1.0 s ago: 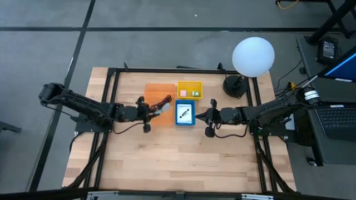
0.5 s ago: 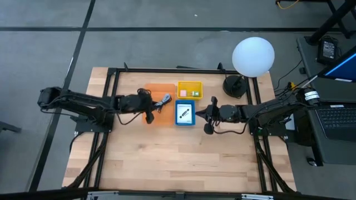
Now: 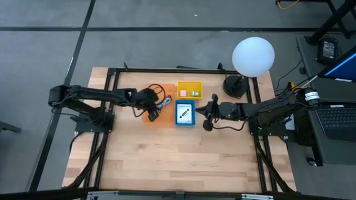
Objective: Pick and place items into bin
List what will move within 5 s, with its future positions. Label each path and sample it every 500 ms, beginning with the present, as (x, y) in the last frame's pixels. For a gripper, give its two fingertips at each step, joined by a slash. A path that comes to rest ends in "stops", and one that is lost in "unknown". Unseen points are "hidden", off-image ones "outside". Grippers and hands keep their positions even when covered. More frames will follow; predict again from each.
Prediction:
coiled white cable: (163, 103) (162, 108) (162, 112) stops
robot's left gripper: (158, 107)/(159, 108) (158, 113)/(159, 114) (158, 112)/(160, 115) (160, 103)/(160, 105) (155, 102)/(155, 102) (150, 101)/(150, 101) (142, 101)/(142, 101) (141, 103)/(141, 103) stops
robot's right gripper: (196, 110)/(196, 110) (196, 109)/(196, 109) (196, 109)/(196, 109) (196, 110)/(196, 110) (196, 112)/(196, 112) (195, 112)/(195, 112) (195, 112)/(195, 112) (195, 111)/(195, 111) (207, 108)/(207, 108) (219, 108)/(219, 108) (221, 110)/(221, 110)

